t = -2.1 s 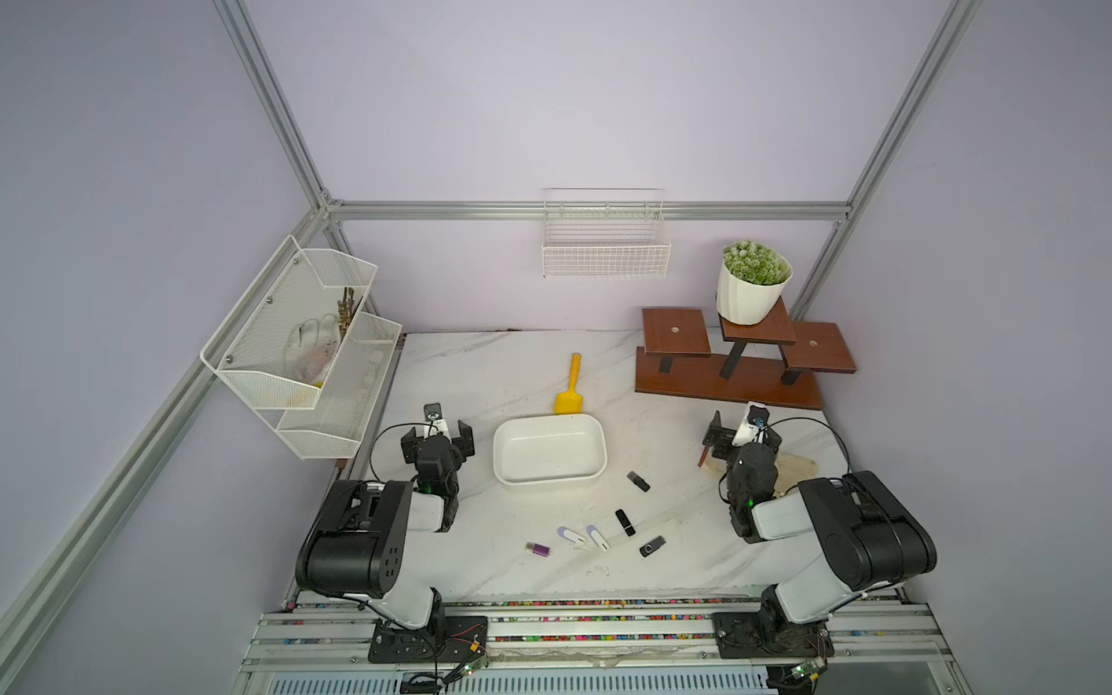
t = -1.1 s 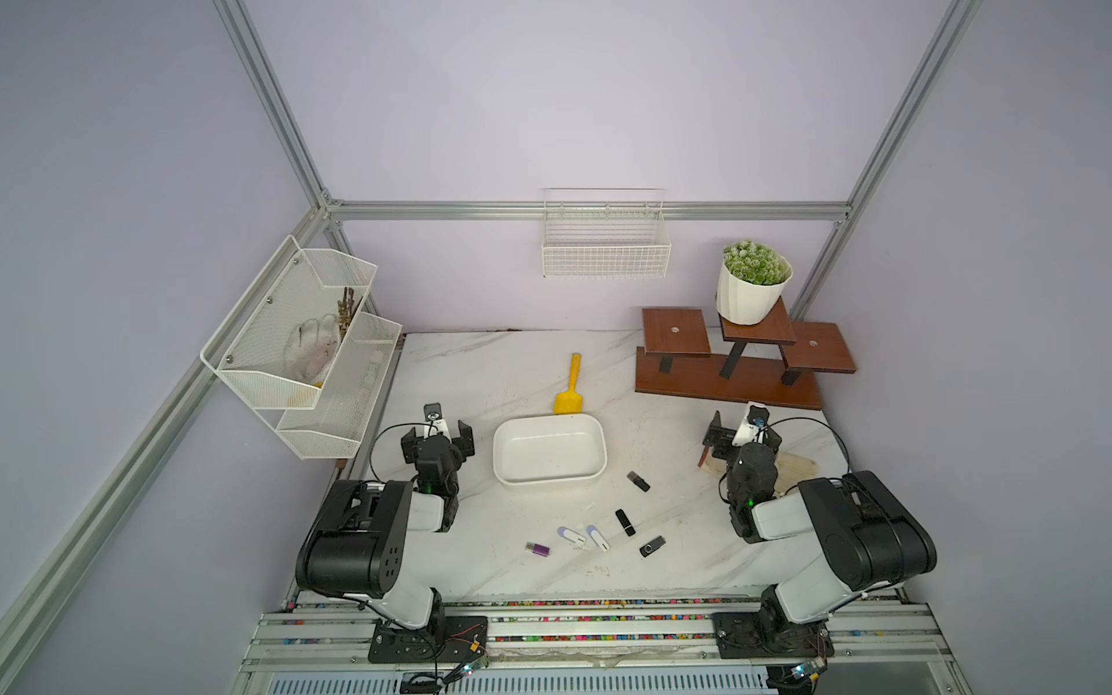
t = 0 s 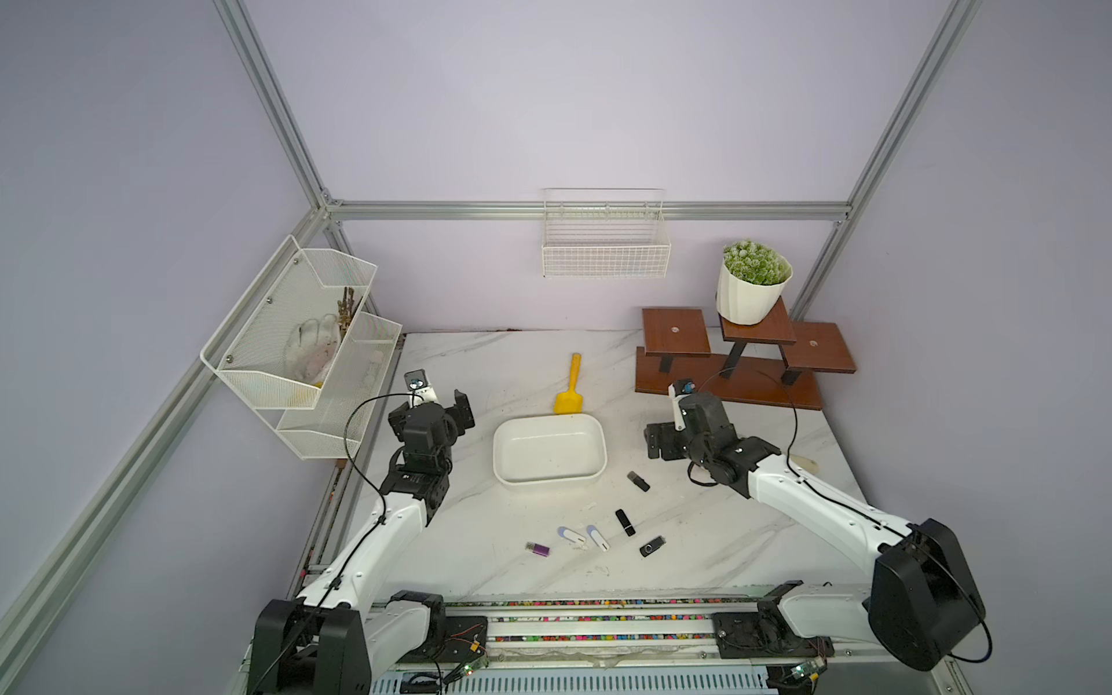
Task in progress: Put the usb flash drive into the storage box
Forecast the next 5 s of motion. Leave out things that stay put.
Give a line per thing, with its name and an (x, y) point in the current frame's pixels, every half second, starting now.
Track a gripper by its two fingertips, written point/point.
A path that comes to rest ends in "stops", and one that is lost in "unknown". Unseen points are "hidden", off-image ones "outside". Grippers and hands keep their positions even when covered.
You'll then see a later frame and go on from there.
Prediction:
robot's left gripper: (410, 404)/(457, 392) (441, 435)/(486, 427) (450, 440)/(496, 434) (450, 444)/(495, 438) (451, 446)/(496, 439) (451, 449)/(497, 443) (453, 450)/(498, 444) (458, 461)/(503, 455) (467, 472)/(512, 467) (477, 494)/(522, 488) (490, 518)/(534, 510)
robot's right gripper: (645, 433)/(685, 429) (628, 482)/(658, 476) (626, 487)/(652, 480) (627, 485)/(647, 479) (630, 484)/(644, 479) (633, 482)/(641, 479) (640, 480)/(649, 477) (613, 416)/(622, 413) (575, 445)/(584, 442) (571, 457)/(579, 454) (565, 455)/(582, 448)

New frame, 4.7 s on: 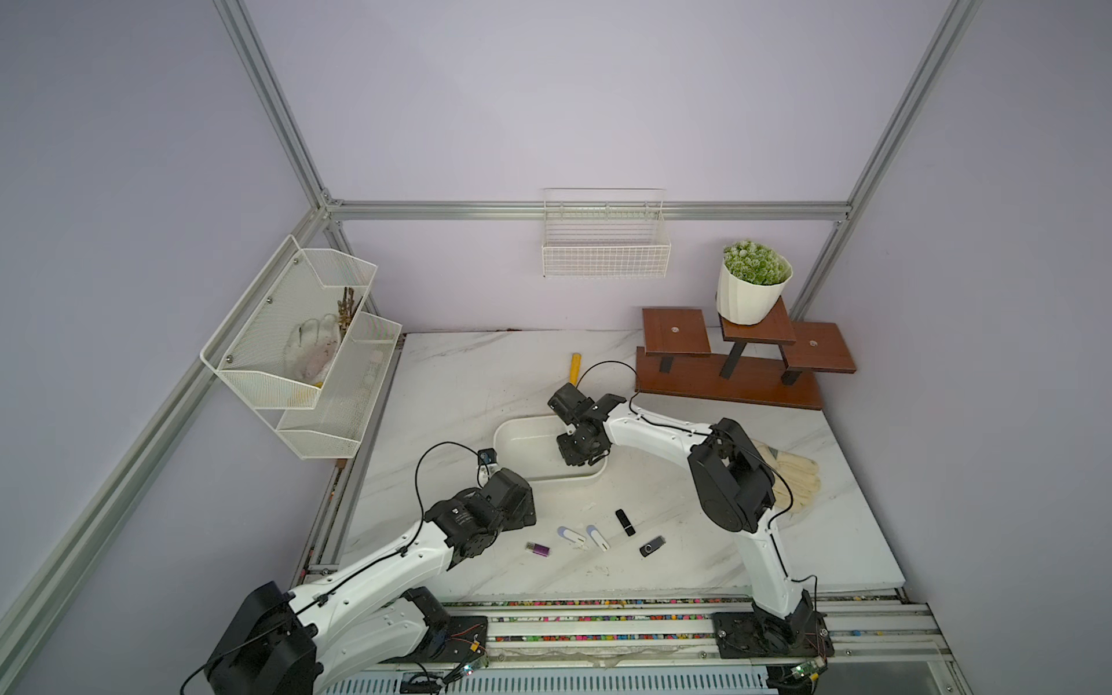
robot's left gripper: (482, 506)/(526, 499) (492, 526)/(537, 517) (519, 549)/(537, 545) (520, 560)/(520, 560) (520, 558)/(521, 558) (532, 537)/(532, 537) (522, 541)/(547, 534) (531, 551)/(562, 546) (536, 553)/(555, 551) (539, 553)/(546, 552) (530, 549)/(536, 549)
robot's right gripper: (569, 456)/(580, 452) (568, 447)/(585, 441) (588, 418)/(601, 414) (595, 425)/(608, 421) (597, 424)/(609, 420) (603, 424)/(615, 421) (613, 425)/(627, 422) (620, 426)/(633, 423) (626, 427)/(639, 424) (628, 430)/(641, 427) (633, 480)/(651, 476)

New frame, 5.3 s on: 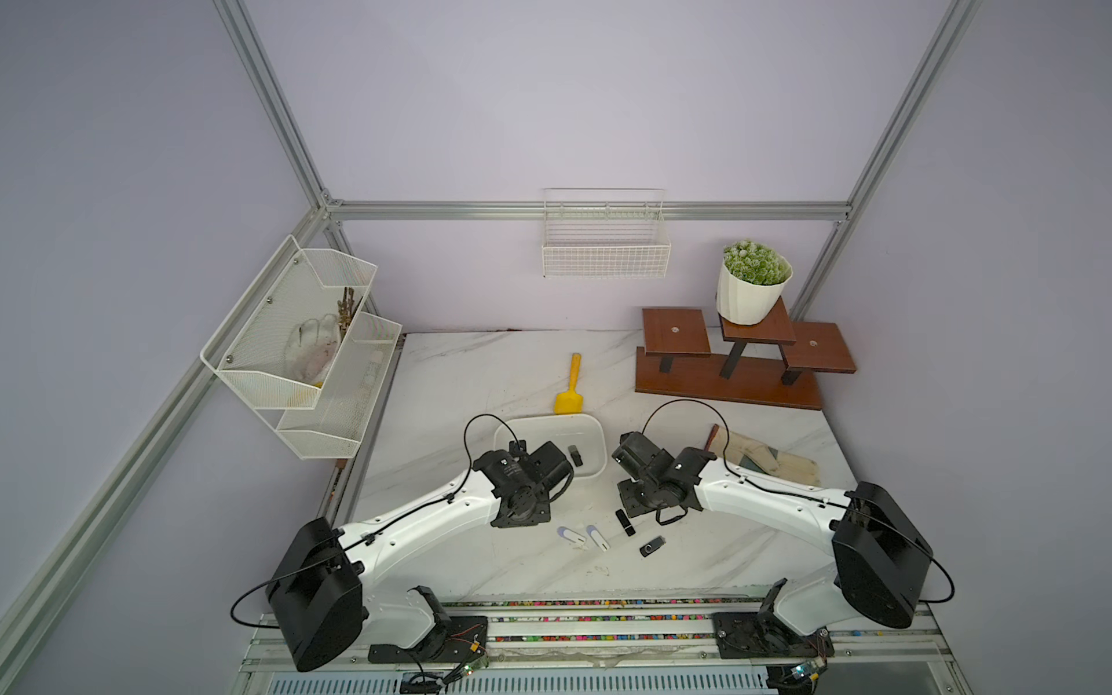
black usb flash drive: (625, 521) hidden hidden hidden hidden hidden hidden hidden hidden hidden (554, 453)
purple usb flash drive: hidden hidden hidden hidden (532, 452) (547, 452) (563, 452) stops
robot's left gripper: (520, 513)/(527, 512) (500, 488)/(507, 487) (496, 485)/(503, 485) (500, 471)/(506, 471) (531, 451)/(537, 452) (557, 443)/(563, 443) (564, 450)/(570, 450) (559, 446)/(575, 446) (500, 397)/(523, 395) (457, 430)/(487, 425) (455, 436)/(487, 430)
robot's right gripper: (624, 501)/(644, 495) (615, 521)/(630, 515) (618, 520)/(626, 517) (620, 519)/(628, 516) (610, 473)/(619, 471) (632, 448)/(641, 447) (632, 445)/(640, 444) (629, 447)/(637, 446) (600, 441)/(608, 439) (547, 446)/(555, 444) (546, 450)/(553, 449)

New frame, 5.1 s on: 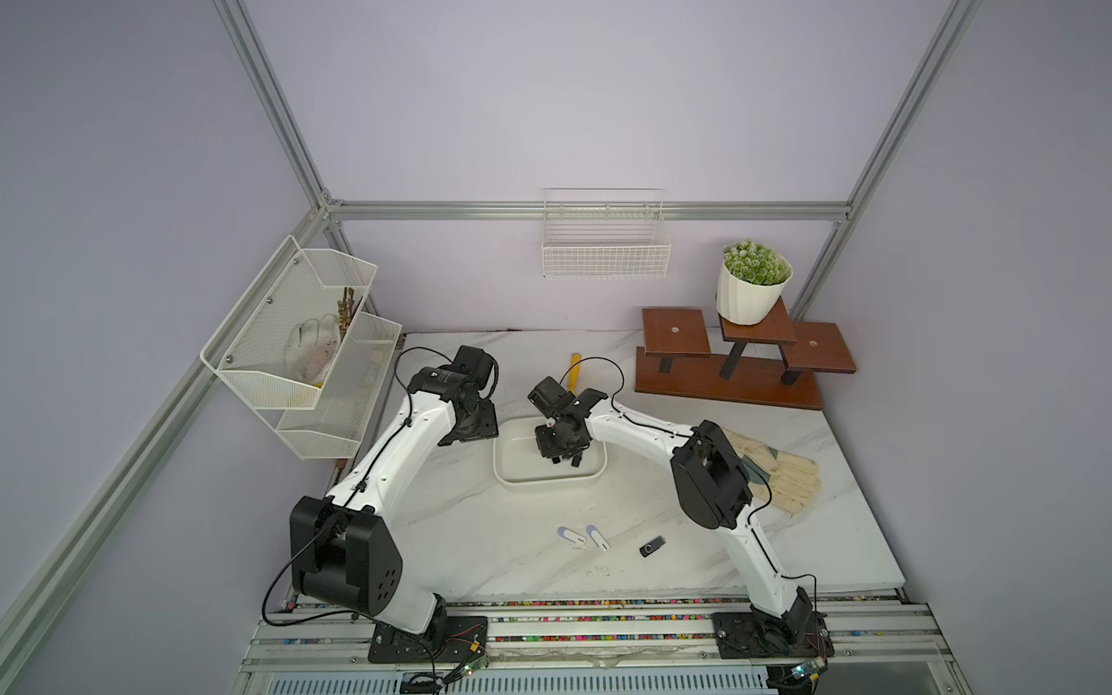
robot's left gripper: (455, 436)/(487, 430) (456, 436)/(487, 430) (455, 434)/(487, 428) (456, 442)/(489, 436) (464, 445)/(497, 439) (470, 451)/(504, 446) (472, 451)/(506, 447) (472, 452)/(506, 448) (474, 456)/(508, 452) (476, 461)/(511, 457) (490, 484)/(526, 480)
robot's right gripper: (546, 450)/(553, 448) (544, 449)/(558, 445) (562, 440)/(578, 436) (612, 483)/(634, 479) (636, 537)/(670, 540) (632, 546)/(667, 551) (636, 540)/(668, 545) (640, 539)/(666, 542) (644, 548)/(667, 550) stops

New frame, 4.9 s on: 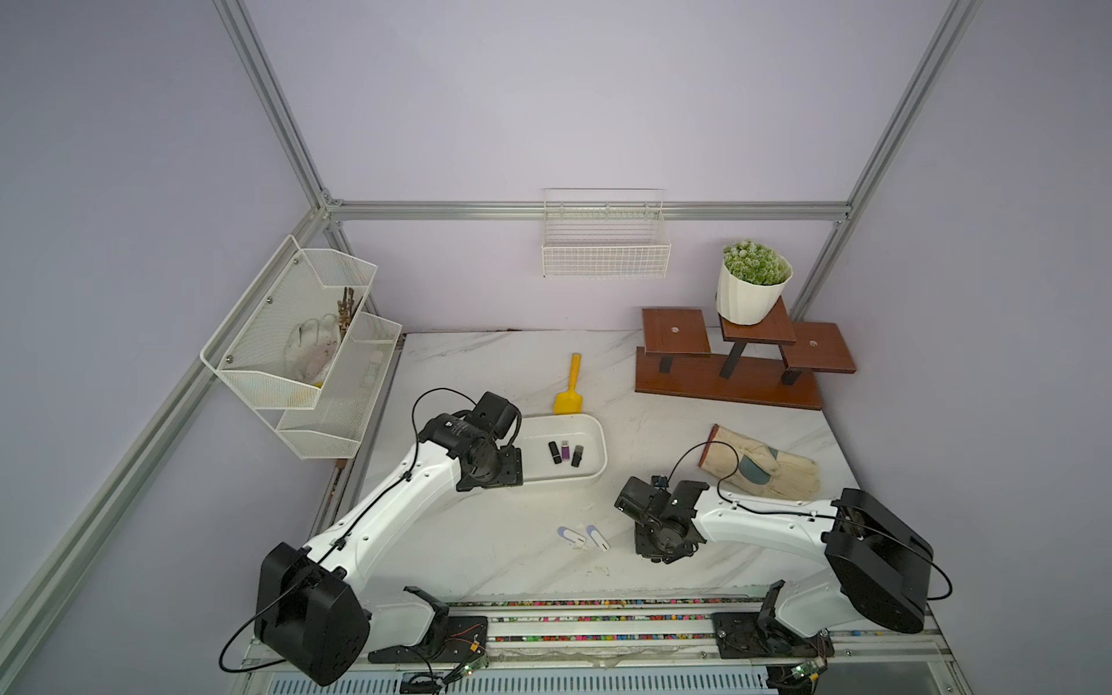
robot's left gripper: (481, 480)/(516, 476) (516, 508)/(552, 505) (544, 530)/(581, 528) (568, 537)/(569, 537) (567, 547)/(567, 547) (559, 541)/(560, 541) (558, 532)/(559, 532) (566, 525)/(567, 525) (558, 520)/(582, 518) (562, 526)/(587, 526) (562, 531)/(587, 531)
robot's right gripper: (651, 547)/(660, 548) (642, 530)/(651, 530) (655, 506)/(664, 506) (659, 509)/(669, 510) stops

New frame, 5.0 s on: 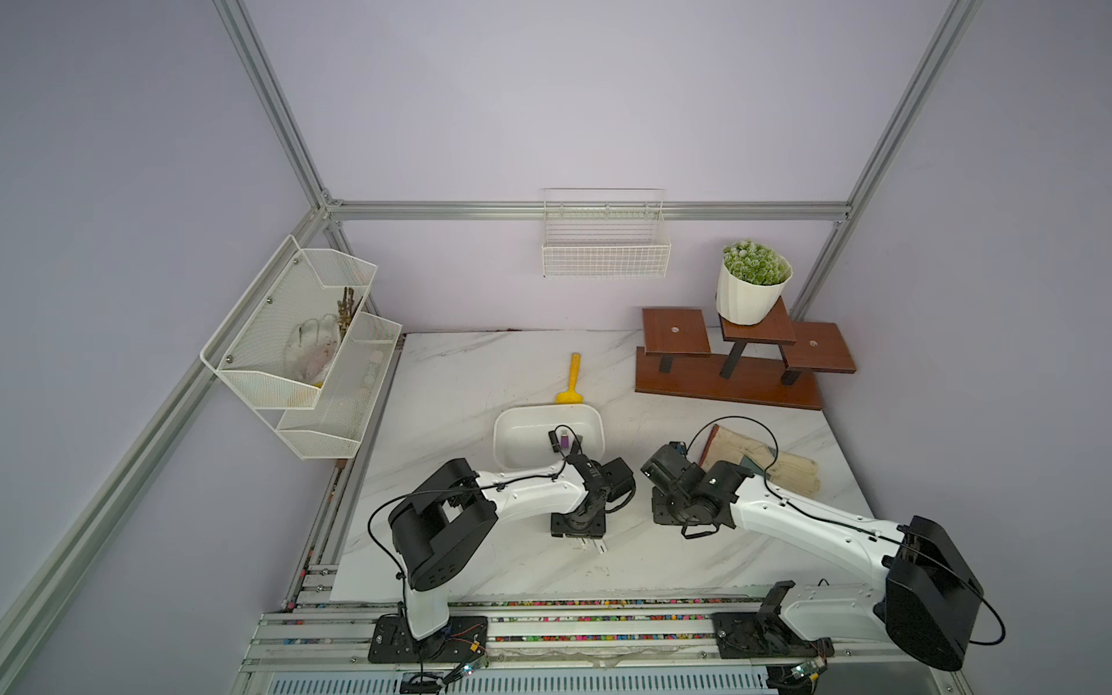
robot's left gripper: (563, 530)/(587, 531) (565, 532)/(584, 533) (567, 537)/(582, 537) (572, 537)/(579, 537) (562, 514)/(569, 514) (515, 452)/(522, 451) (497, 441)/(504, 440) (496, 440)/(503, 439) (497, 445)/(503, 444) stops
robot's right gripper: (664, 509)/(674, 509) (664, 509)/(673, 509) (664, 509)/(673, 509) (664, 509)/(673, 509) (655, 497)/(664, 497) (601, 443)/(610, 443) (544, 432)/(552, 431) (531, 435)/(538, 434) (533, 440)/(540, 439) (530, 440)/(545, 437) (566, 412)/(583, 410)

